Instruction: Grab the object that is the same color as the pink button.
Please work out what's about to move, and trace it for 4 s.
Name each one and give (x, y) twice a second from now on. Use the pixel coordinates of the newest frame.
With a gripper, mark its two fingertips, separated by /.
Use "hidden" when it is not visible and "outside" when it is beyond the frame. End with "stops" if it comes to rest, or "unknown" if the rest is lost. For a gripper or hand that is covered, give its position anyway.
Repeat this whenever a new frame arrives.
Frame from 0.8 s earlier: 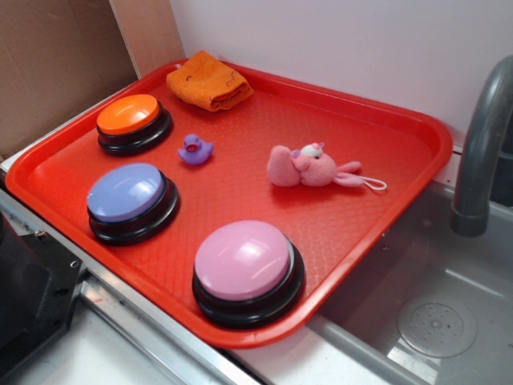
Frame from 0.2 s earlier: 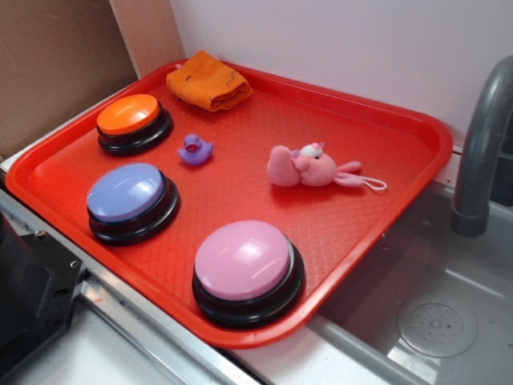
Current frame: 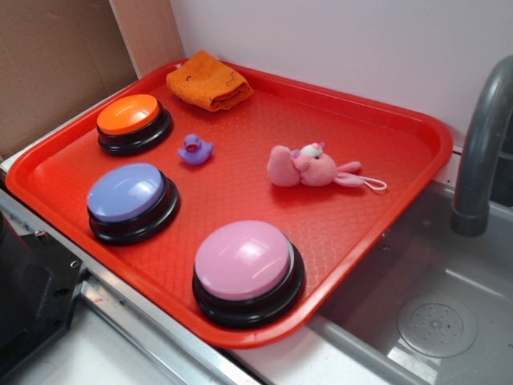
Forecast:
pink plush bunny: (313, 168) (313, 168) (313, 168) (313, 168) (313, 168) (313, 168) (309, 165) (258, 96) hidden
robot's right gripper: outside outside (279, 53)/(272, 95) (281, 109)/(273, 144) (297, 132)/(288, 166) (298, 139)/(291, 176) (291, 159)/(287, 187) (242, 116)/(246, 131) outside

